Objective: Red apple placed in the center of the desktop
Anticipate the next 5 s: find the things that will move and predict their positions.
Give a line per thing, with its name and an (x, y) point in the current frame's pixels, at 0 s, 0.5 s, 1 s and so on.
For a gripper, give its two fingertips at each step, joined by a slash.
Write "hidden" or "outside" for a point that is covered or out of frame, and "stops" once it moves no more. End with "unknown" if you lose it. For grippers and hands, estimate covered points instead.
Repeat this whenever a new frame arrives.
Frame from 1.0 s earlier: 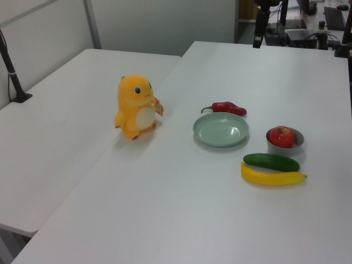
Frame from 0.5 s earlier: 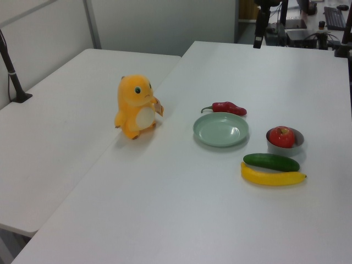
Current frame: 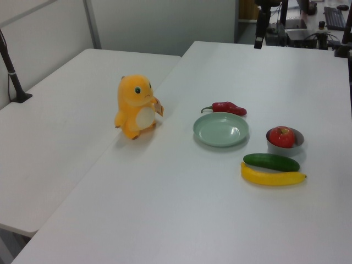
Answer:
gripper: (260, 39)/(257, 49) (262, 37)/(259, 46) (270, 38)/(268, 47) (279, 42)/(279, 51) (293, 60)/(300, 70) (300, 89)/(308, 100) (297, 113)/(306, 126) (287, 122)/(295, 136) (281, 123)/(289, 138) (280, 125)/(287, 140) (281, 129)/(288, 142)

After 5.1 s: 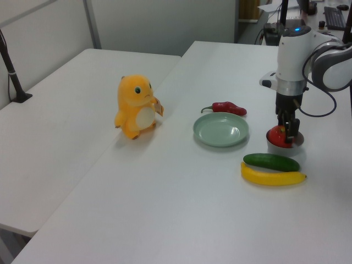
red apple: (281, 137) (281, 132) (276, 93) (275, 58) (264, 46) (250, 52) (240, 68) (236, 83) (236, 92) stops
gripper: (281, 129)/(288, 142) (280, 123)/(287, 136) (277, 85)/(282, 96) (277, 50)/(280, 59) (268, 39)/(267, 46) (255, 46)/(251, 53) (246, 63)/(240, 70) (242, 80)/(236, 88) (242, 87)/(237, 95) (243, 85)/(237, 95) (248, 54)/(241, 64)

